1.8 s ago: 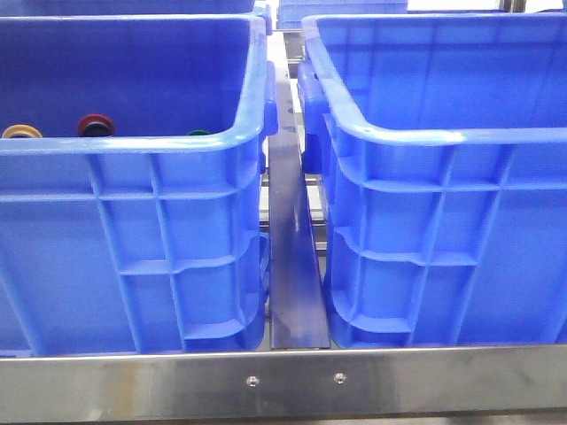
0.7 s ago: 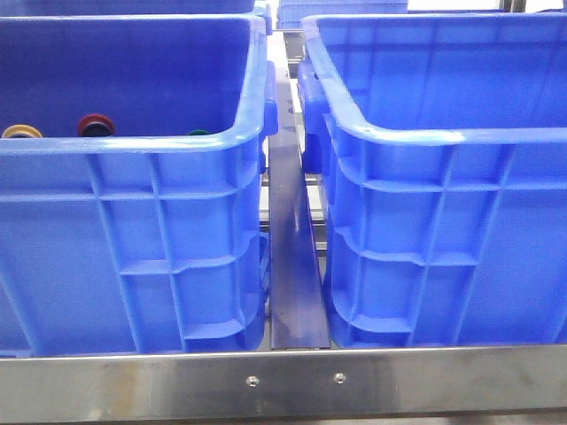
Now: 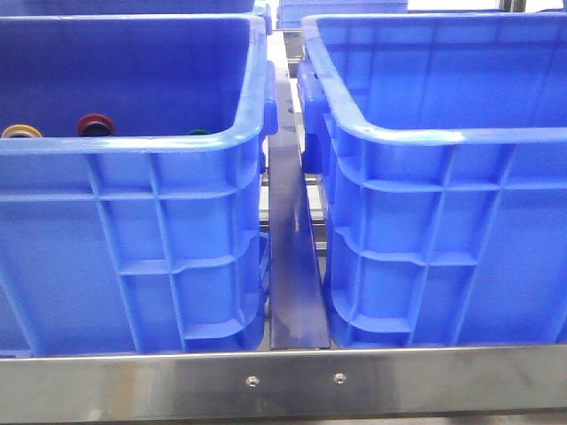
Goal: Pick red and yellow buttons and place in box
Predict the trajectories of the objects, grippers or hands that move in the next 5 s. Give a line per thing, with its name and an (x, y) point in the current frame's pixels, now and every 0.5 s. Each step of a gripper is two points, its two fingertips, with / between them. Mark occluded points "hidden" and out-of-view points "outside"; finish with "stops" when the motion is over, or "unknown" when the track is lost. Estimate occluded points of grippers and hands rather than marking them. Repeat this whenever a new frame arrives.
red push button: (96, 128) (96, 128) (96, 128) (96, 128) (96, 128) (93, 129) (88, 129) (83, 68) hidden hidden hidden
left gripper: outside outside (0, 44)/(20, 40) (25, 86)/(83, 81) (50, 128)/(134, 122) (64, 148)/(128, 144) (71, 154)/(107, 151) (61, 102)/(93, 96) outside outside outside

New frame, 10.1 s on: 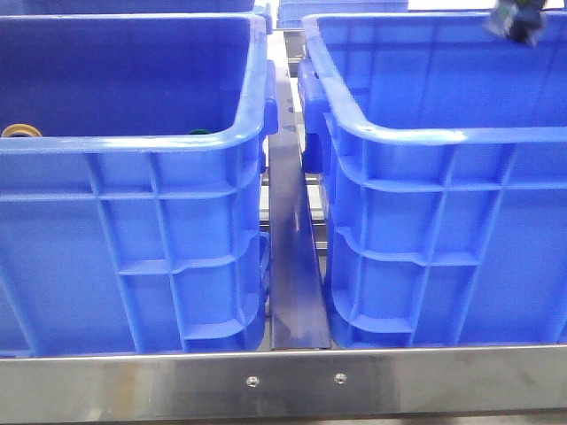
red push button: (516, 19) (479, 85) (462, 122) hidden hidden hidden hidden (468, 120) stops
right gripper: (509, 2)/(537, 7) (462, 73)/(494, 77) (439, 118)/(474, 121) (436, 128)/(472, 132) (434, 136)/(493, 140) outside outside outside outside outside outside

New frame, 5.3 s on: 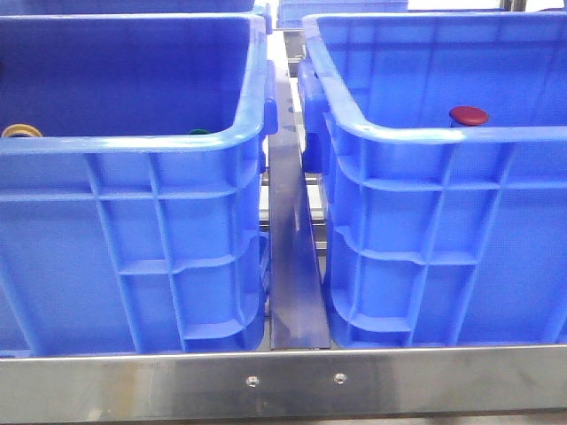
yellow push button: (21, 135) (21, 135) (20, 135) (13, 112) (6, 88) (12, 28) hidden hidden hidden hidden hidden
left gripper: outside (0, 142)/(63, 136) (0, 162)/(43, 158) (0, 142)/(26, 138) (0, 122)/(9, 117) (0, 64)/(13, 58) outside outside outside outside outside

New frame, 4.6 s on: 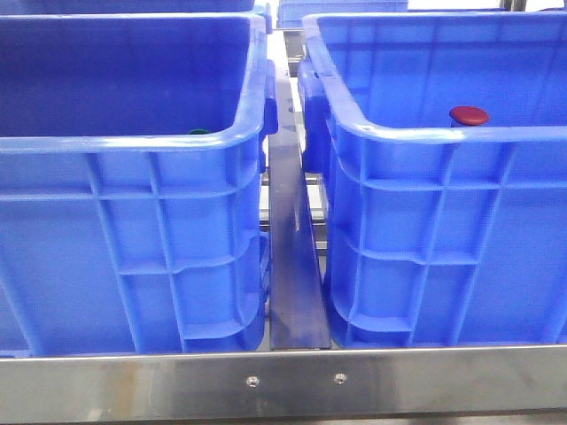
right gripper: outside outside outside outside outside outside outside outside (534, 99)/(565, 103) (524, 110)/(558, 113) (522, 118)/(557, 121)

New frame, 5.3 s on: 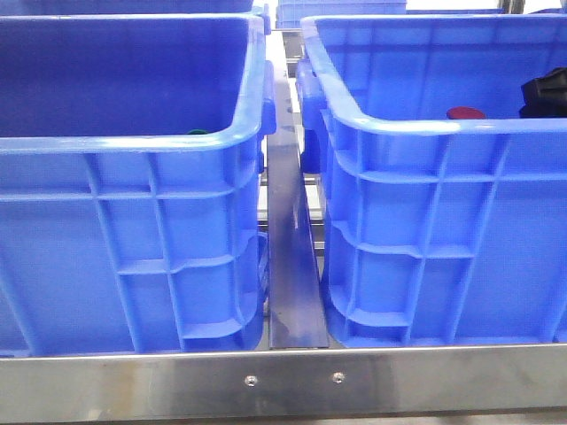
right gripper: (523, 120)/(563, 124) (542, 100)/(565, 106) outside outside outside outside outside outside outside outside outside

